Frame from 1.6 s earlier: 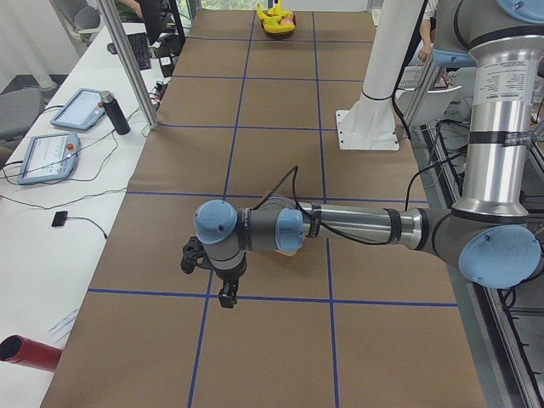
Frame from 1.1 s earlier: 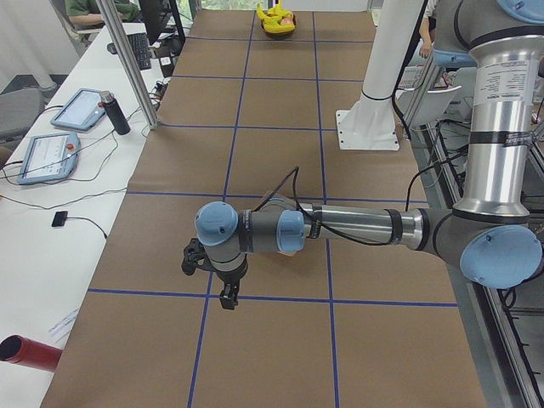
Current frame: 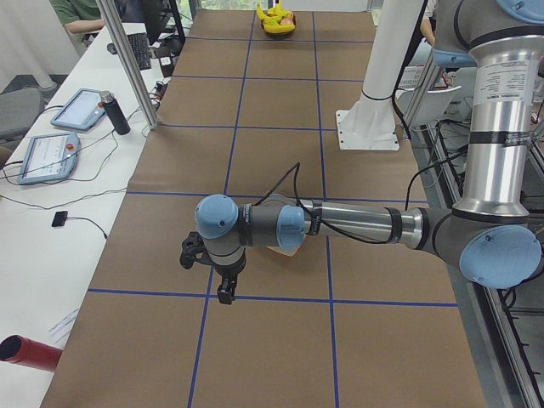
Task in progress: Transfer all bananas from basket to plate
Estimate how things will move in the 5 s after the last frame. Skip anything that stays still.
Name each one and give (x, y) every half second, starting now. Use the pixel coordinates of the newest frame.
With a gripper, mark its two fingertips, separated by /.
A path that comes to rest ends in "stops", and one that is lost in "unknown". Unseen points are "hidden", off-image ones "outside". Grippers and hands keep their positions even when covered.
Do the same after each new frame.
robot's left gripper: (231, 297)/(240, 266) (228, 294)/(238, 264) (225, 291)/(235, 261) (224, 290)/(235, 260) (222, 286)/(233, 256) (220, 275)/(230, 246) (219, 271)/(230, 242) stops
robot's right gripper: (279, 4)/outside (278, 6)/(279, 1) (278, 6)/(279, 1) (277, 4)/outside (277, 3)/outside (280, 7)/(289, 4) (279, 10)/(289, 7) (280, 12)/(290, 9) stops

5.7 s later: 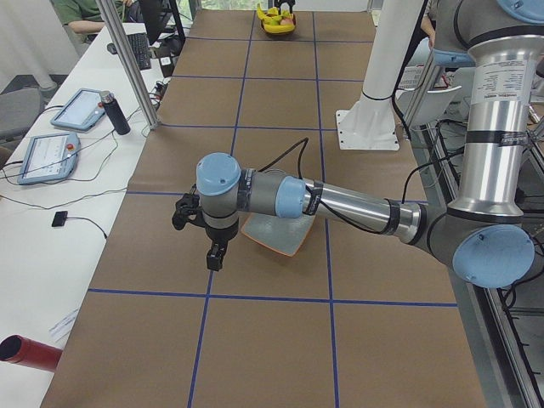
curved yellow banana: (275, 12) (275, 12) (275, 12) (275, 12) hidden hidden (241, 28) (246, 44) (253, 66) (259, 74) (265, 80)
robot's left gripper: (218, 267)/(229, 238) (219, 263)/(230, 234) (220, 263)/(230, 234) (220, 263)/(230, 234) (221, 263)/(231, 234) (223, 263)/(232, 234) (220, 256)/(229, 228) (217, 211)/(223, 185) (223, 170)/(229, 147) (232, 147)/(238, 124) (241, 121)/(248, 99)
robot's right gripper: (282, 16)/(292, 14) (282, 17)/(290, 16) (284, 17)/(289, 17) (283, 16)/(288, 15) (282, 5)/(286, 5) (270, 1)/outside (260, 28)/(260, 25) (263, 59)/(262, 56) (273, 76)/(271, 75) (282, 86)/(280, 86) (285, 90)/(282, 91)

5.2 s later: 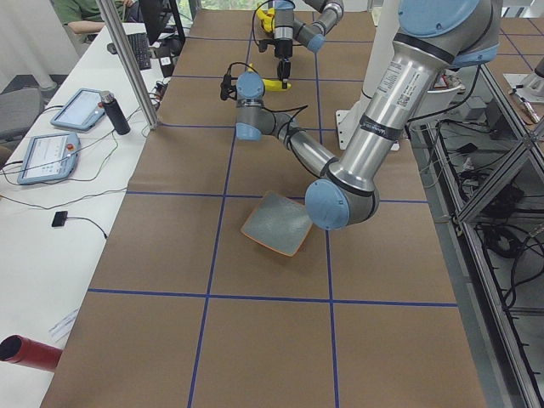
curved yellow banana: (267, 82) (267, 82) (267, 82) (267, 82) (267, 82) (268, 82) (267, 82) (263, 83) (259, 84) (253, 100) (245, 138)
robot's left gripper: (249, 110)/(254, 88) (262, 91)/(264, 69) (259, 94)/(261, 72) (263, 94)/(264, 73) (267, 93)/(268, 75) (268, 91)/(269, 77) (269, 88)/(268, 78) (268, 88)/(268, 78) (264, 90)/(263, 80) (248, 105)/(247, 95) (238, 143)/(237, 132)
robot's right gripper: (285, 90)/(283, 91) (285, 91)/(283, 92) (285, 91)/(283, 92) (285, 91)/(283, 92) (285, 91)/(283, 91) (285, 91)/(283, 91) (285, 91)/(283, 91) (286, 85)/(283, 87) (282, 75)/(279, 77) (280, 54)/(279, 58) (268, 39)/(269, 42)

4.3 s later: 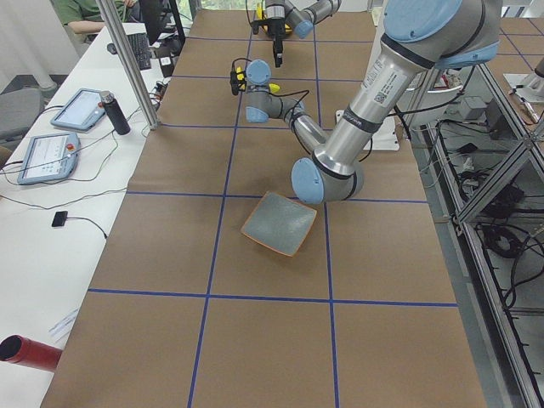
curved yellow banana: (256, 85) (248, 123) (247, 160) (266, 189) (274, 205) (276, 208) (279, 212) (279, 219) stops
robot's left gripper: (255, 96)/(254, 87) (241, 125)/(240, 116) (241, 171)/(241, 160) (262, 204)/(262, 192) (275, 218)/(272, 207) (276, 222)/(271, 211) (282, 224)/(278, 214) (285, 228)/(277, 208) (270, 223)/(261, 199) (235, 224)/(231, 197) (218, 235)/(221, 209)
robot's right gripper: (280, 63)/(279, 66) (274, 42)/(274, 46) (260, 42)/(262, 43) (256, 48)/(257, 44) (257, 50)/(258, 45) (257, 50)/(258, 45) (257, 50)/(259, 45) (257, 49)/(259, 44) (255, 45)/(256, 40) (256, 31)/(255, 23) (259, 17)/(259, 10)

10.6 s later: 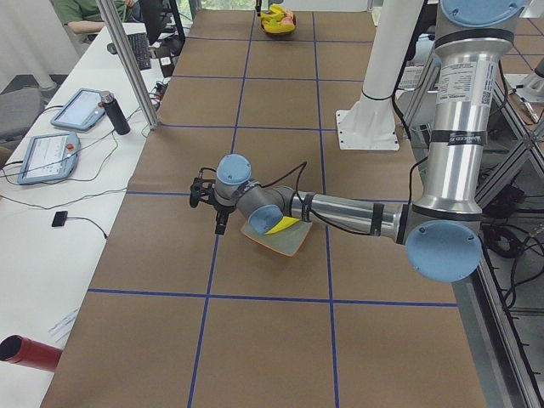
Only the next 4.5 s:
yellow banana: (270, 16) (267, 9) (264, 3) (254, 4) (241, 9) (248, 27) (255, 45) (262, 61) (267, 60) (272, 60)
robot's left gripper: (219, 230)/(224, 206) (219, 230)/(224, 206) (220, 231)/(224, 207) (220, 233)/(225, 209) (223, 228)/(228, 205) (221, 199)/(223, 176) (229, 149)/(228, 128) (242, 110)/(237, 89) (260, 89)/(254, 68) (273, 81)/(267, 60)
robot's right gripper: (260, 17)/(260, 13) (257, 15)/(257, 12) (253, 1)/outside outside (227, 8)/(229, 6) (227, 31)/(230, 30) (236, 49)/(239, 48) (246, 60)/(248, 59) (252, 61)/(253, 60) (255, 61)/(256, 60)

